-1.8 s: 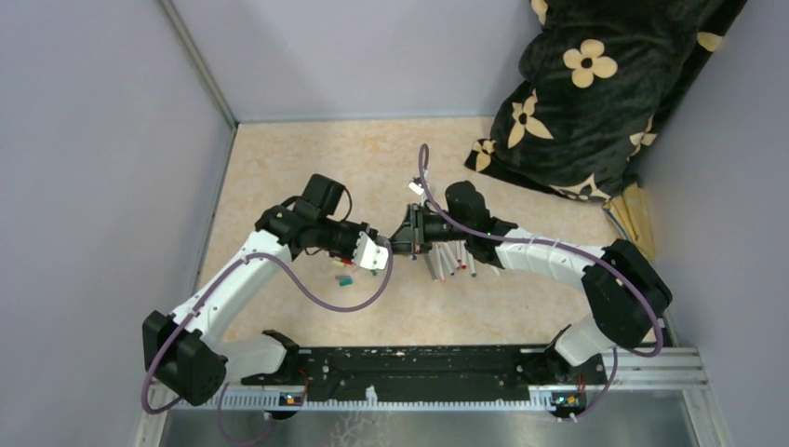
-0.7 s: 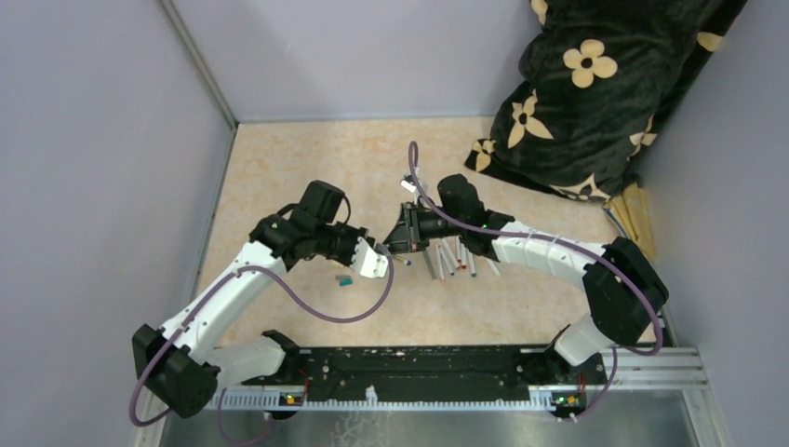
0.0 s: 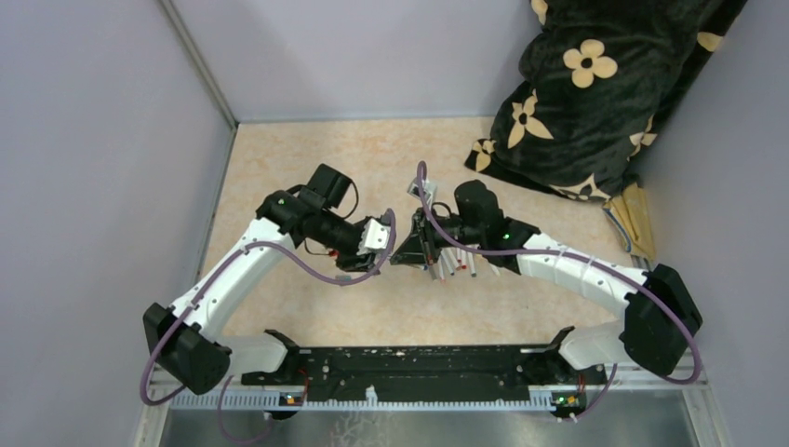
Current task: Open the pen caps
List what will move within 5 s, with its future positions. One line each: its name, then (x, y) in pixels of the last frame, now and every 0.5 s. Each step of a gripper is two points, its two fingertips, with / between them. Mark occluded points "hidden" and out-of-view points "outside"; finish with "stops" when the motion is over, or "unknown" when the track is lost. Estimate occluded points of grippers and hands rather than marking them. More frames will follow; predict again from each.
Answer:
white marker pen: (404, 259) (405, 259) (405, 258) (404, 256) (403, 253) (404, 248) (404, 245) (416, 254) (431, 260) (452, 253) (450, 258)
lavender-grey pen cap: hidden (387, 257) (387, 256) (386, 254) (386, 250) (387, 245) (387, 241) hidden hidden hidden hidden
robot's left gripper: (385, 256)/(380, 273) (385, 260)/(384, 263) (385, 258)/(384, 262) (388, 254)/(387, 259) (387, 254)/(386, 259) (386, 241)/(385, 246) (385, 238)/(384, 243) (370, 232)/(369, 237) (310, 224)/(311, 228) (348, 236)/(349, 240) (372, 237)/(372, 241)
robot's right gripper: (391, 259)/(392, 259) (393, 261)/(394, 259) (390, 261)/(394, 256) (393, 259)/(396, 253) (393, 257)/(394, 256) (396, 246)/(397, 245) (397, 244)/(398, 243) (403, 246)/(403, 245) (429, 264)/(429, 264) (446, 245)/(447, 245) (447, 236)/(448, 236)

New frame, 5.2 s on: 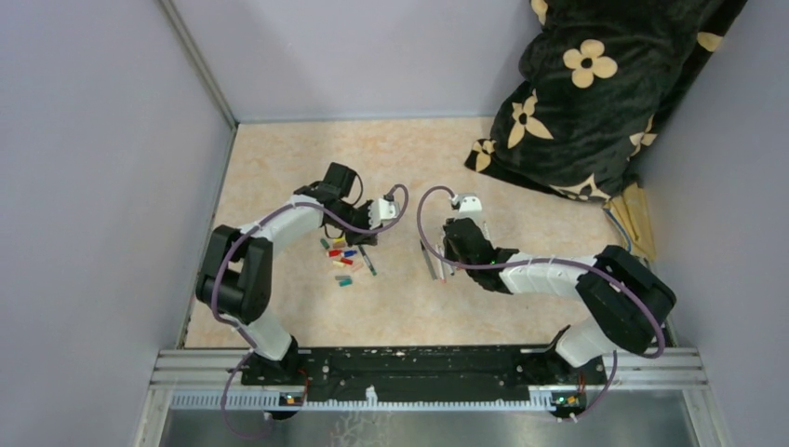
slim green pen: (366, 257) (366, 257) (366, 257) (366, 257) (366, 257) (368, 256) (370, 255) (372, 255) (378, 267) (380, 280) (378, 273)
clear pen cap: hidden hidden hidden hidden (358, 242) (359, 242) (360, 242) (361, 242) (362, 255) (364, 272) hidden
robot's left gripper: (377, 239)/(377, 243) (382, 242)/(382, 246) (381, 244)/(382, 253) (373, 206)/(378, 237) (289, 164)/(314, 191) (281, 176)/(307, 200) (282, 177)/(308, 201) (301, 203)/(317, 232) (337, 234)/(334, 274) (358, 246)/(349, 275) (355, 263)/(353, 268)
robot's right gripper: (445, 240)/(447, 240) (446, 250)/(454, 249) (443, 241)/(451, 240) (439, 240)/(448, 239) (373, 256)/(380, 253) (368, 268)/(373, 265) (370, 265)/(370, 265) (379, 261)/(379, 261) (393, 276)/(393, 276) (387, 283)/(387, 283) (385, 281)/(388, 278)

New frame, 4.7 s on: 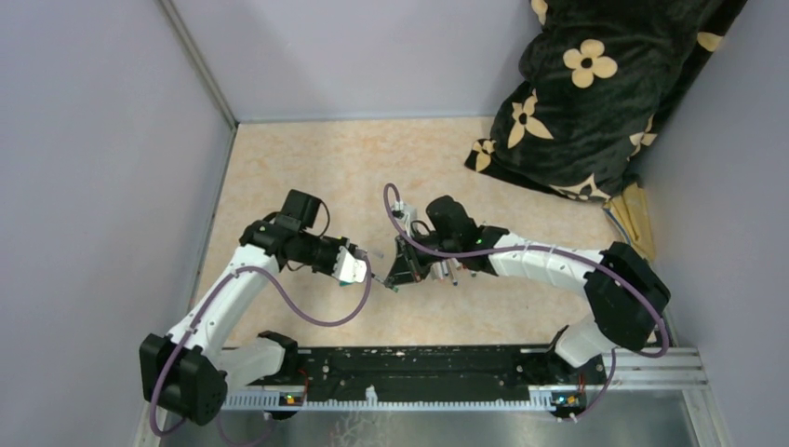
slim green pen: (380, 279) (376, 268) (378, 263) (399, 264) (430, 261) (442, 252) (441, 258) stops
robot's left gripper: (356, 258)/(353, 267) (358, 258)/(357, 263) (359, 257)/(358, 262) (342, 243)/(341, 248) (352, 244)/(351, 249) (360, 249)/(360, 257) (361, 243)/(361, 261) (357, 202)/(363, 236) (306, 180)/(329, 204) (302, 198)/(331, 208) (300, 189)/(330, 196)
robot's right gripper: (386, 283)/(386, 283) (375, 279)/(380, 274) (373, 277)/(374, 277) (399, 279)/(399, 278) (430, 262)/(431, 262) (439, 248)/(440, 248) (435, 254)/(439, 253) (434, 252)/(441, 251) (476, 210)/(509, 217) (543, 220)/(576, 238) (553, 215)/(586, 232)

